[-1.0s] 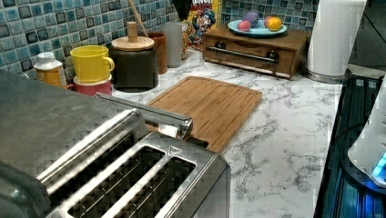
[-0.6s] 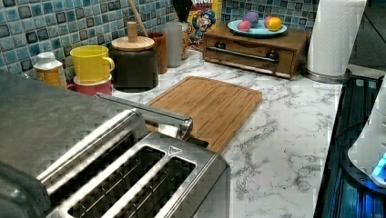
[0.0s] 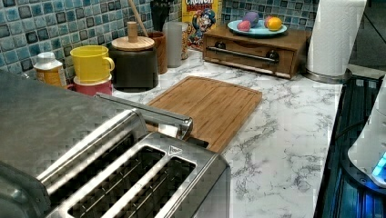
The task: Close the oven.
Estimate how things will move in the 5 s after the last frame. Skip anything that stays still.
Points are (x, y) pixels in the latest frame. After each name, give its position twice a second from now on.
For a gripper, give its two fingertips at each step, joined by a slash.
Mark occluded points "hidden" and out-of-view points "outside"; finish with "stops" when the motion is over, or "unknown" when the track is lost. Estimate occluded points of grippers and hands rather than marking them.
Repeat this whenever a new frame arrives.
glass oven door with metal handle: (133, 129) (133, 129) (133, 129) (133, 129) (133, 129) (133, 129) (133, 129) (132, 128) (130, 123) (127, 119) (124, 115)
black robot gripper: (157, 31)/(160, 30) (155, 51)/(158, 50) (161, 70)/(164, 68) (160, 91)/(163, 89) (157, 111)/(160, 109) (149, 117)/(152, 115) (155, 123)/(158, 121) (153, 122)/(156, 121) (146, 114)/(150, 112) (140, 105)/(144, 103) (133, 98)/(136, 97)

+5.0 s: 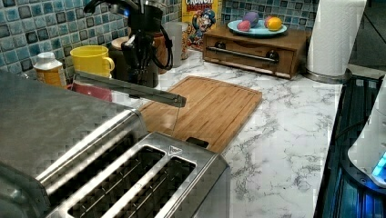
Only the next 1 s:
glass oven door with metal handle: (124, 115) (118, 114) (101, 117)
black robot gripper: (133, 98)/(136, 97) (119, 92)/(123, 90) (90, 83)/(94, 82)

